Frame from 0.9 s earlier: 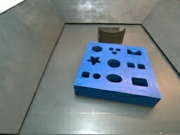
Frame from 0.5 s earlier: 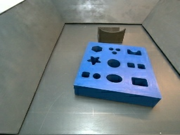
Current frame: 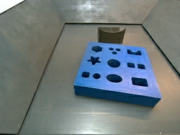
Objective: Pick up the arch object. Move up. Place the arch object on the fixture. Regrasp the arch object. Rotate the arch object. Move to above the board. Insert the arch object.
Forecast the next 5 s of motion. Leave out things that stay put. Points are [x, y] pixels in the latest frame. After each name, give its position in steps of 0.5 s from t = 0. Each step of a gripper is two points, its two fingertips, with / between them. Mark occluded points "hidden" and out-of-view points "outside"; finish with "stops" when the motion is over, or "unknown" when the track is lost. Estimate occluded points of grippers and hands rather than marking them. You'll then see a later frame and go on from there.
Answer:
yellow arch block: hidden hidden hidden hidden hidden [107, 12] [111, 24] [115, 37] [120, 39] [124, 38] [126, 38]
gripper: outside outside outside outside outside [115, 3]/[100, 2] [118, 26]/[105, 25] [121, 40]/[110, 39] [127, 41]/[115, 40] [131, 40]/[119, 39] [132, 40]/[120, 40]

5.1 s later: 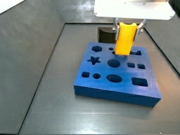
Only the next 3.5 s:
yellow arch block: [126, 39] [129, 37] [133, 36] [136, 36] [136, 38] [137, 39] [138, 39] [138, 39]
gripper: [132, 41]/[120, 40] [135, 39]/[123, 38] [144, 30]/[132, 29] [142, 38]/[131, 38] [143, 41]/[132, 40] [143, 41]/[132, 40] stops

